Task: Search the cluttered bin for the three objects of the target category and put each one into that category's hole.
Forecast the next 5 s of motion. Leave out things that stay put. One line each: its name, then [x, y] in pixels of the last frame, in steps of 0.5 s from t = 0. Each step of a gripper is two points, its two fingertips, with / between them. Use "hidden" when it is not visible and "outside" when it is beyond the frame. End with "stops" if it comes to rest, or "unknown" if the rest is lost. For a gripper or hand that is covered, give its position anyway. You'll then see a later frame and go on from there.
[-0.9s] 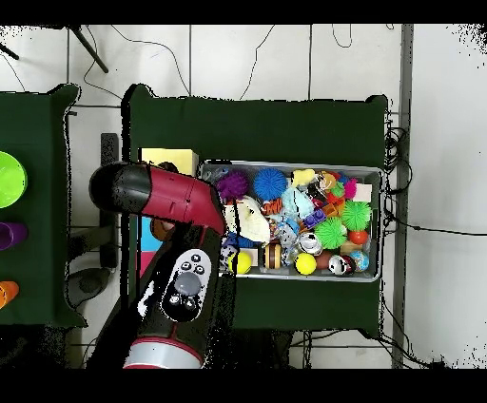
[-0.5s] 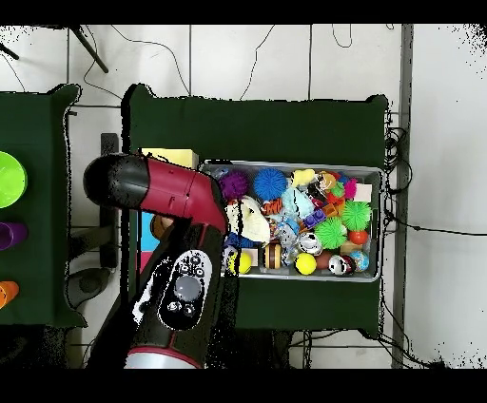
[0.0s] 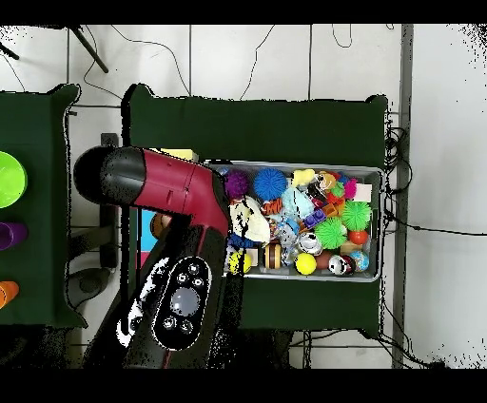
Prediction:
gripper: [164, 168]/[164, 168] [167, 165]/[167, 165] [192, 165]/[192, 165] [212, 174]/[212, 174] [224, 181]/[224, 181] [235, 190]/[235, 190] [248, 195]/[248, 195] [261, 198]/[261, 198] [266, 199]/[266, 199] [262, 199]/[262, 199] [262, 198]/[262, 198]

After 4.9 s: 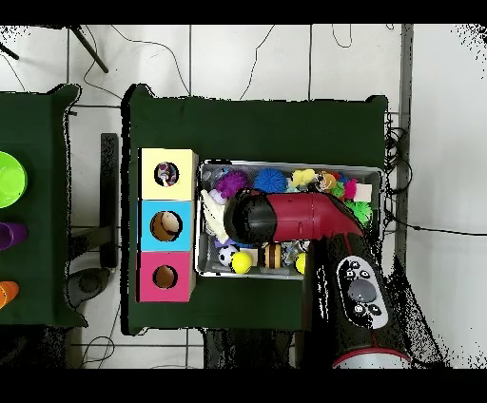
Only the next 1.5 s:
gripper: [262, 198]/[262, 198] [268, 199]/[268, 199] [273, 202]/[273, 202] [272, 201]/[272, 201]

